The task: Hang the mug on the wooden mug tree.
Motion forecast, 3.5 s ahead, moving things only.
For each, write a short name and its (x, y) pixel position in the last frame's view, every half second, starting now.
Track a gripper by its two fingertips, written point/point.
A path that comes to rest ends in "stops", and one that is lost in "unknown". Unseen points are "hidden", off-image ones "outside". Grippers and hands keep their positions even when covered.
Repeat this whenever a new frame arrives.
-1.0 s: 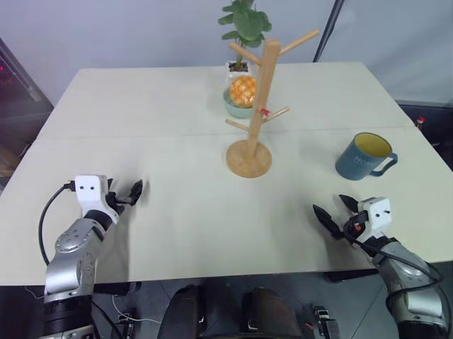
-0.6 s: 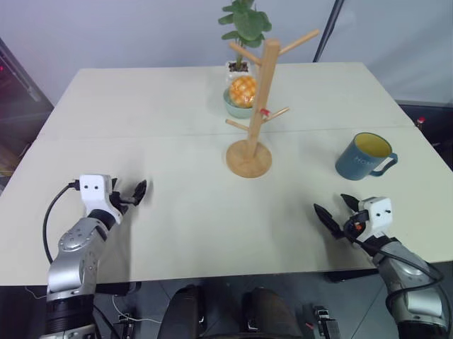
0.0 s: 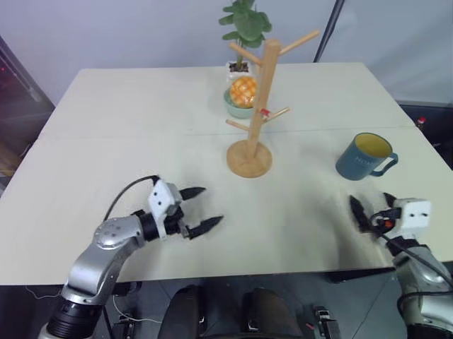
blue mug with yellow interior: (365, 156) (365, 156) (364, 155) (362, 159) (302, 156) (266, 146) (255, 137) (255, 136)
left gripper: (206, 189)/(224, 216) (226, 183)/(243, 215) (226, 180)/(244, 211) (225, 180)/(242, 211) (210, 173)/(227, 203) (199, 159)/(218, 185) (196, 151)/(215, 178) (195, 152)/(215, 178)
right gripper: (350, 196)/(384, 193) (379, 177)/(409, 182) (374, 171)/(396, 170) (378, 169)/(388, 165) (323, 143)/(328, 137) (285, 124)/(289, 118) (273, 117)/(276, 110) (269, 119)/(281, 100)

